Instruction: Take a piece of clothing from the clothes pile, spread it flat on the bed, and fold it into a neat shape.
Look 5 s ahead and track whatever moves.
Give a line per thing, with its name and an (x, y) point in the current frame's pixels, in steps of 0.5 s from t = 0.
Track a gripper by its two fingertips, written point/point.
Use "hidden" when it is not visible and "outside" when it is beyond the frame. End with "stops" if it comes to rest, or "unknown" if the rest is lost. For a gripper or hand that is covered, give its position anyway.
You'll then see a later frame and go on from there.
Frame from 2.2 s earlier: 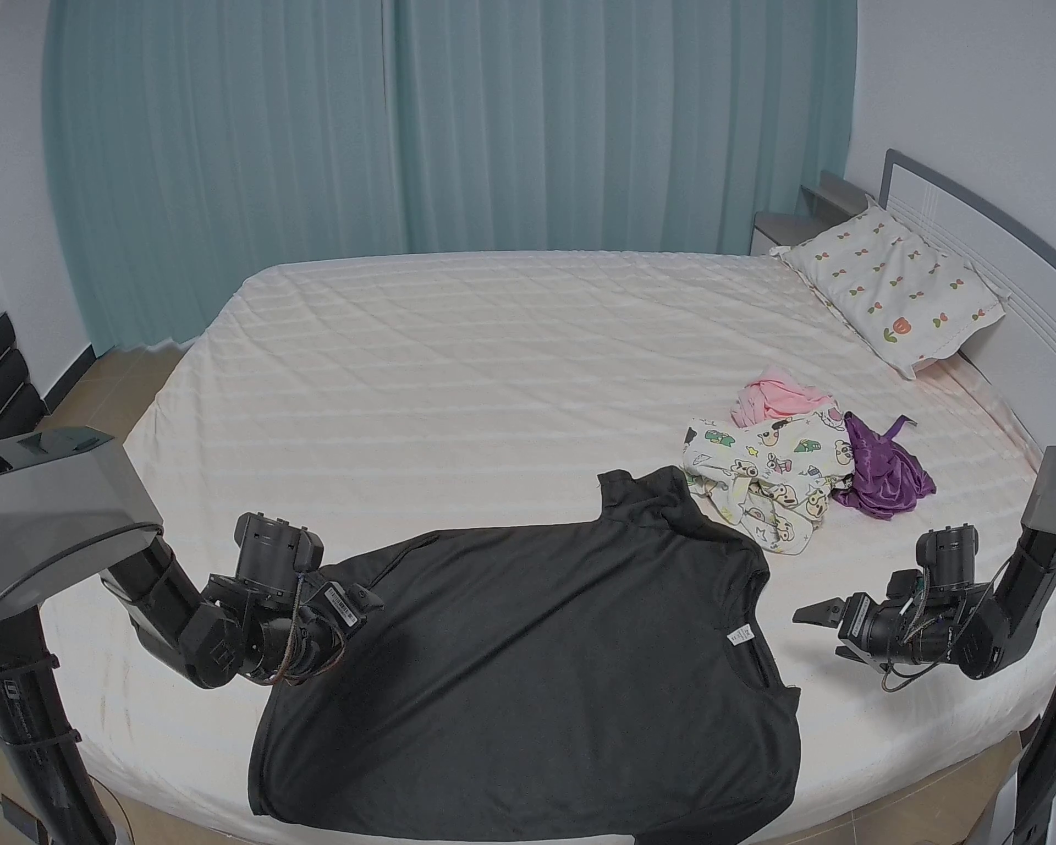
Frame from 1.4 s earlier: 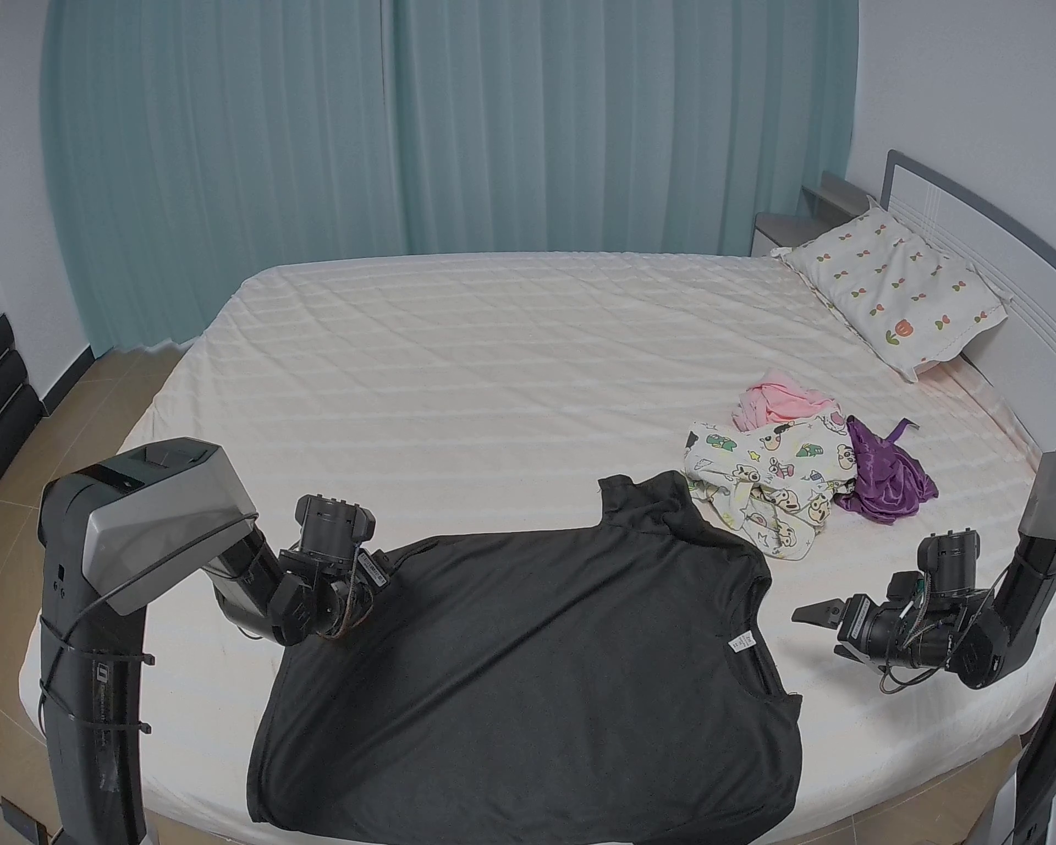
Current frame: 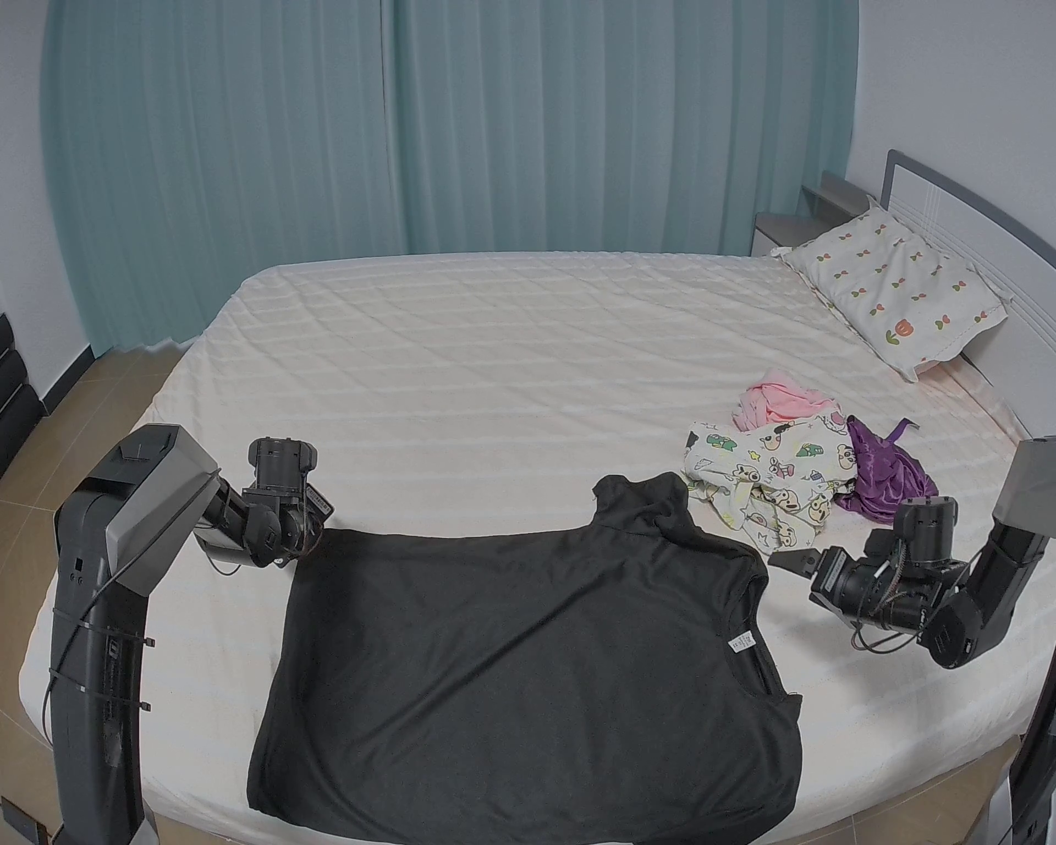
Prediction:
black T-shirt: (541, 682) (542, 680) (543, 679) (544, 678) (544, 678) (544, 671) (545, 654) (547, 609) (546, 588) stops
robot's left gripper: (290, 539)/(321, 505) (278, 554)/(316, 502) (276, 578)/(308, 518) (276, 584)/(308, 524) (277, 586)/(309, 526) (277, 593)/(310, 532) (270, 629)/(306, 566) (262, 696)/(307, 643) (268, 697)/(324, 660) (298, 683)/(302, 680) (293, 677)/(296, 674)
robot's right gripper: (773, 558)/(812, 595) (697, 501)/(748, 533) (657, 505)/(705, 525) (711, 477)/(714, 478) (702, 469)/(727, 483) (693, 470)/(741, 501) (732, 526)/(777, 566) (759, 566)/(797, 613) (754, 587)/(793, 632) (752, 616)/(799, 648) (733, 613)/(784, 640)

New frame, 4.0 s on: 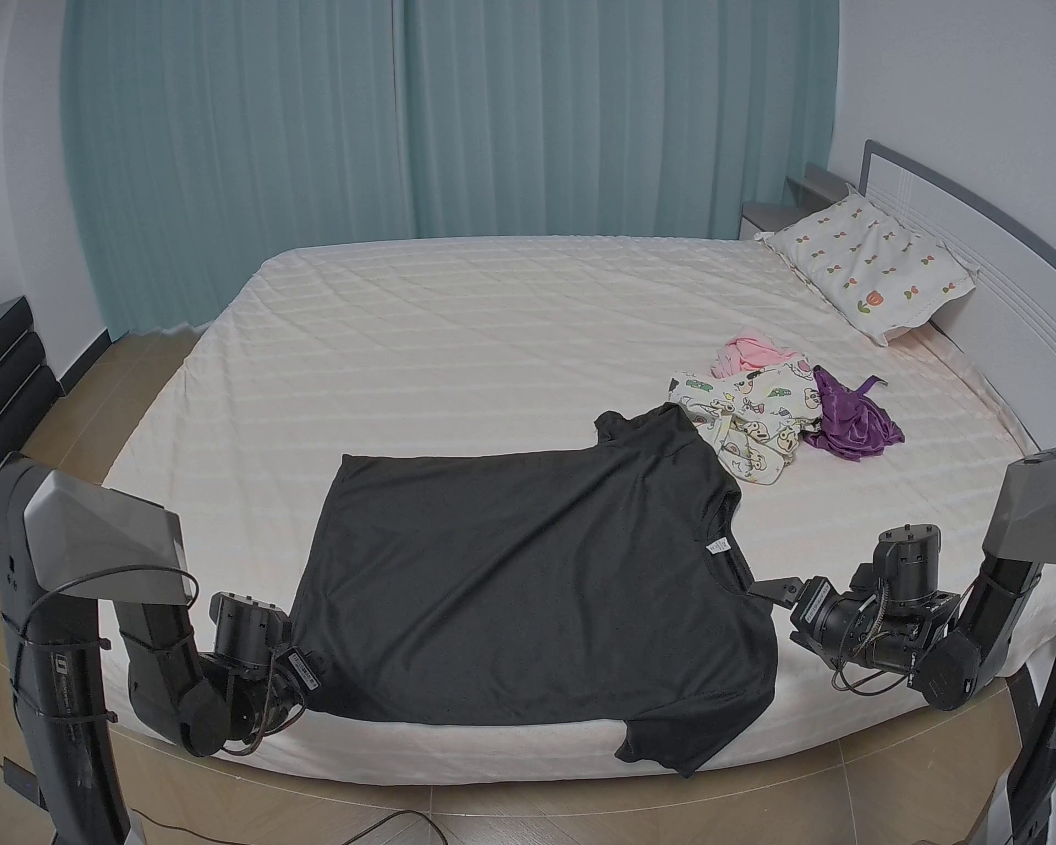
black T-shirt: (546, 588) (546, 588) (545, 588) (541, 578) stops
robot's left gripper: (268, 697)/(324, 660) (298, 683)/(302, 680) (293, 677)/(296, 674) (291, 680)/(295, 678) (294, 679)/(297, 676) (294, 679)/(298, 676) (294, 679)/(298, 676) (294, 679)/(298, 676) (294, 679)/(298, 676) (286, 673)/(290, 670) (273, 635)/(277, 632)
robot's right gripper: (754, 587)/(793, 632) (752, 616)/(799, 648) (733, 613)/(784, 640) (751, 578)/(753, 579) (732, 515)/(741, 518) (739, 531)/(787, 555) (701, 649)/(757, 667) (680, 674)/(742, 685) (722, 694)/(725, 694) (767, 693)/(770, 694) (808, 634)/(811, 635)

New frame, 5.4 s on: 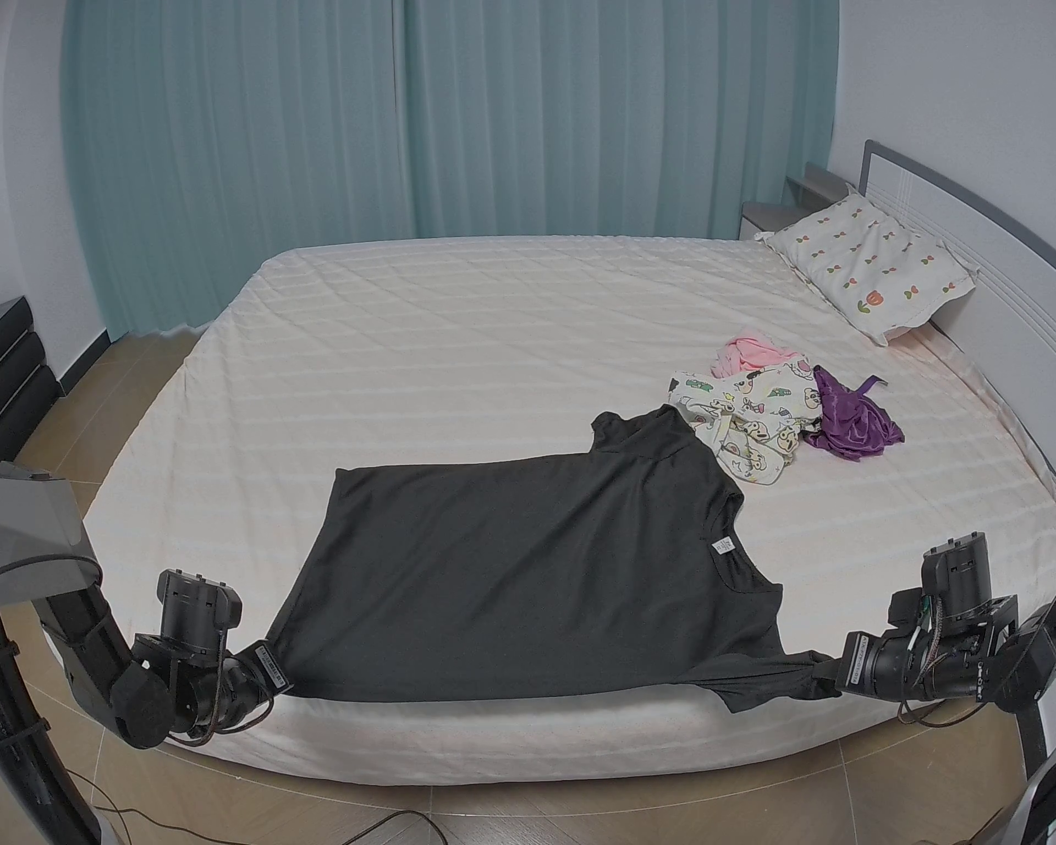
robot's left gripper: (268, 678)/(272, 675) (280, 725)/(284, 724) (282, 714)/(286, 712) (291, 679)/(295, 677) (298, 628)/(302, 626) (293, 603)/(297, 600) (310, 585)/(314, 582) (323, 578)/(329, 574) (283, 605)/(331, 559) (287, 621)/(327, 564) (286, 627)/(326, 570)
robot's right gripper: (818, 666)/(822, 667) (825, 701)/(828, 701) (824, 664)/(828, 664) (818, 645)/(822, 645) (795, 593)/(798, 594) (781, 567)/(784, 568) (761, 545)/(764, 546) (726, 534)/(755, 550) (714, 523)/(760, 567) (684, 543)/(731, 588) (710, 560)/(712, 563)

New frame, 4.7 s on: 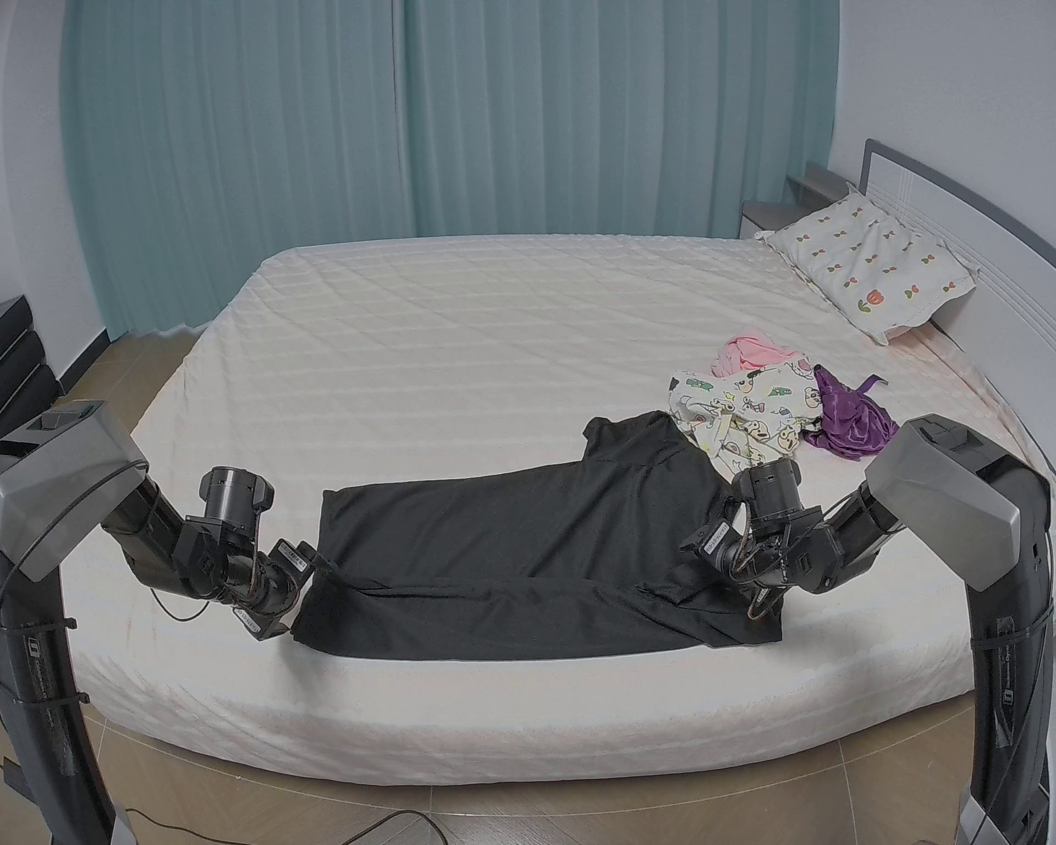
black T-shirt: (541, 561) (541, 561) (541, 561) (541, 561) (541, 561) (541, 573) (541, 594) (541, 614) stops
robot's left gripper: (286, 626)/(326, 569) (286, 627)/(326, 571) (286, 630)/(327, 574) (286, 631)/(327, 574) (286, 631)/(327, 574) (285, 625)/(327, 568) (288, 623)/(329, 564) (285, 624)/(328, 568) (294, 622)/(348, 579) (323, 617)/(339, 606) (306, 614)/(309, 612)
robot's right gripper: (686, 546)/(725, 584) (714, 555)/(716, 558) (730, 556)/(732, 559) (710, 605)/(766, 635) (717, 588)/(777, 625) (733, 563)/(780, 609) (745, 581)/(788, 628) (746, 585)/(789, 632) (740, 592)/(785, 637) (737, 594)/(783, 639) (737, 586)/(785, 625)

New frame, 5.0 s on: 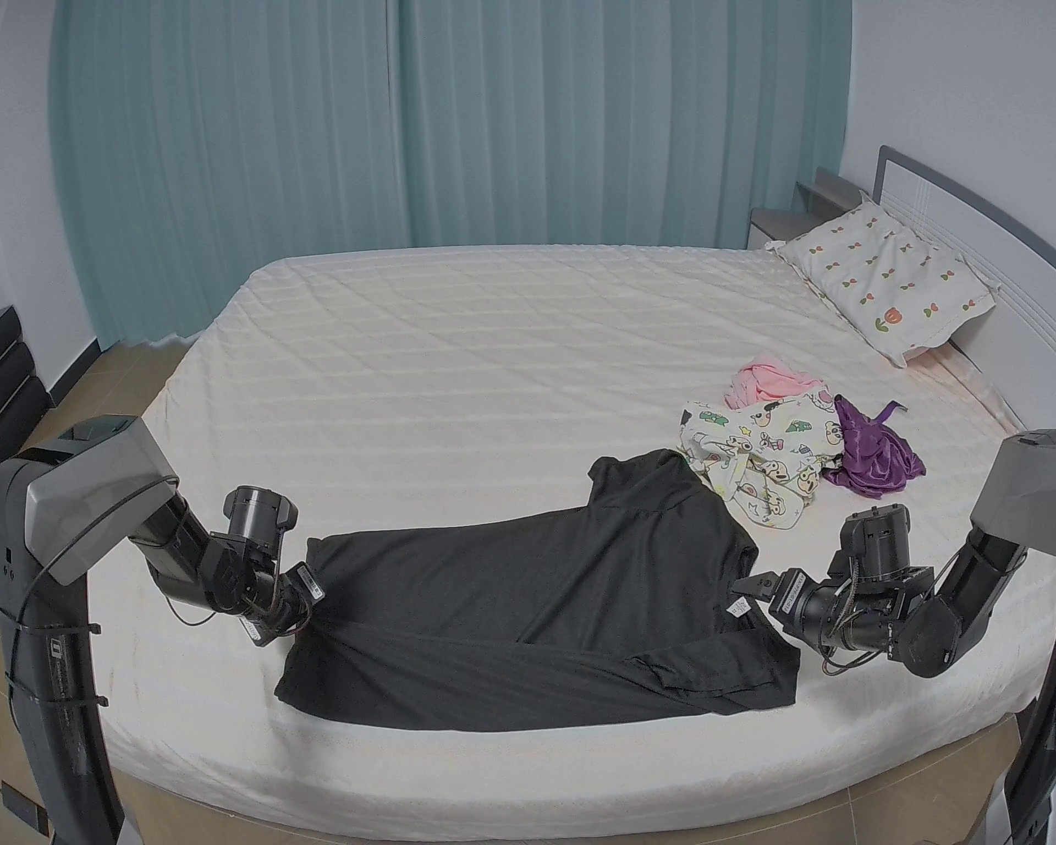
robot's left gripper: (306, 614)/(309, 612) (304, 615)/(307, 612) (305, 617)/(308, 615) (305, 618)/(308, 616) (304, 622)/(307, 619) (303, 624)/(306, 622) (281, 637)/(323, 604) (272, 656)/(328, 622) (282, 671)/(326, 659) (282, 696)/(285, 696) (272, 714)/(276, 713)
robot's right gripper: (737, 586)/(785, 625) (728, 581)/(778, 606) (709, 611)/(761, 625) (739, 631)/(742, 631) (754, 580)/(757, 581) (744, 570)/(746, 571) (721, 564)/(758, 578) (736, 582)/(781, 606) (742, 612)/(788, 634) (744, 618)/(789, 640) (744, 624)/(790, 646)

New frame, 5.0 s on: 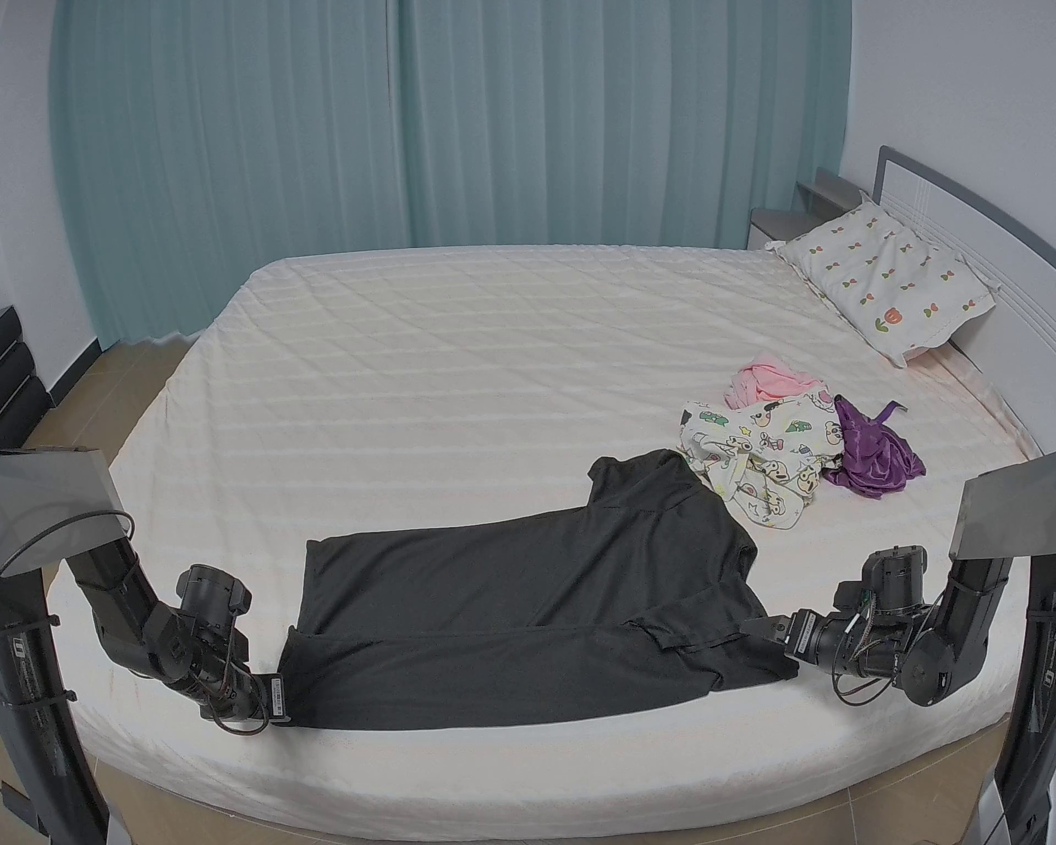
robot's left gripper: (272, 714)/(276, 713) (241, 699)/(308, 694) (261, 658)/(316, 619) (279, 640)/(328, 592) stops
robot's right gripper: (744, 624)/(790, 646) (742, 613)/(785, 642) (718, 598)/(763, 638) (702, 600)/(750, 640) (725, 612)/(733, 619) (734, 613)/(737, 616) (729, 586)/(732, 589) (696, 585)/(747, 630) (677, 582)/(730, 631) (662, 592)/(716, 639) (667, 605)/(722, 649)

